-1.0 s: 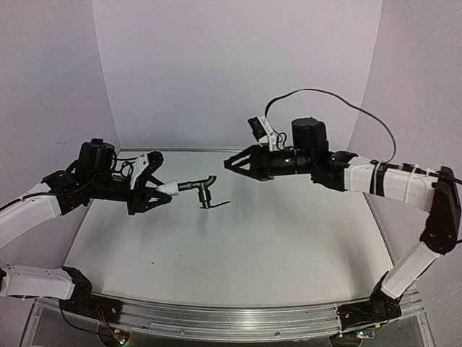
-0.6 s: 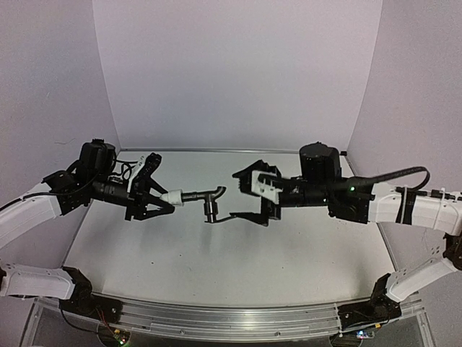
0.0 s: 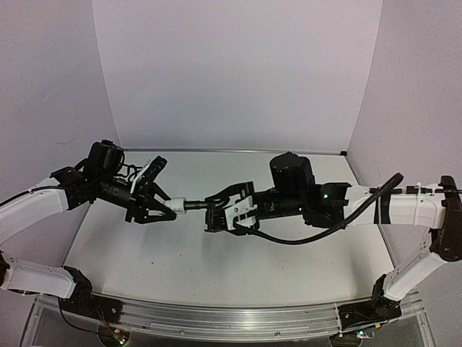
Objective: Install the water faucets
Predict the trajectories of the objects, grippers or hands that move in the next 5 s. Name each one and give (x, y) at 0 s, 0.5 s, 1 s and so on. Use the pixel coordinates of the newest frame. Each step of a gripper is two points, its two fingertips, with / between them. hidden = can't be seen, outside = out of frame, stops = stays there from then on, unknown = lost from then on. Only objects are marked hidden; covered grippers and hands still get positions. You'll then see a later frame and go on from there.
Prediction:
metal faucet with lever handle: (211, 210) (206, 193) (201, 178) (206, 184) (215, 200) (208, 199) (202, 196) (207, 202) (212, 213) (207, 204) (201, 191)
white plastic pipe elbow fitting: (175, 206) (172, 199) (169, 190) (173, 195) (180, 207) (173, 200) (167, 194) (171, 199) (177, 206) (172, 204) (166, 200)
robot's left gripper: (177, 208)/(175, 215) (173, 199)/(174, 208) (166, 188)/(169, 197) (178, 202)/(177, 209) (182, 211)/(178, 215) (172, 198)/(172, 206) (164, 192)/(166, 201) (175, 202)/(174, 209) (179, 209)/(176, 215) (178, 211)/(175, 217) (168, 198)/(168, 208)
robot's right gripper: (211, 222)/(207, 200) (206, 202)/(206, 200) (228, 180)/(233, 192) (227, 201)/(230, 165) (217, 219)/(213, 193) (199, 196)/(200, 192) (234, 166)/(234, 175) (226, 197)/(230, 164) (218, 225)/(211, 198) (207, 215)/(206, 208) (197, 206)/(197, 204)

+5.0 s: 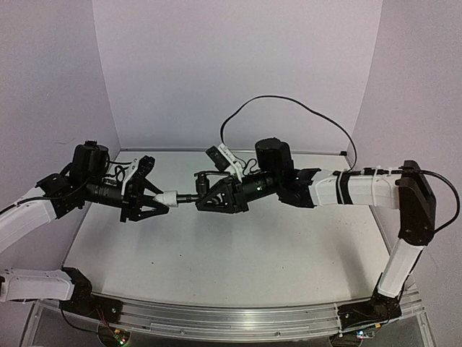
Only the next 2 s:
metal faucet with lever handle: (201, 191) (229, 193) (288, 196) (300, 209) (301, 210)
white plastic pipe elbow fitting: (166, 200) (198, 201) (263, 197) (274, 203) (278, 205)
robot's left gripper: (168, 199)/(168, 209) (168, 186)/(171, 211) (159, 174)/(171, 193) (158, 171)/(171, 189) (127, 128)/(150, 136)
robot's right gripper: (198, 207)/(197, 205) (221, 203)/(222, 203) (281, 199)/(283, 202) (295, 202)/(313, 216) (334, 152)/(356, 163)

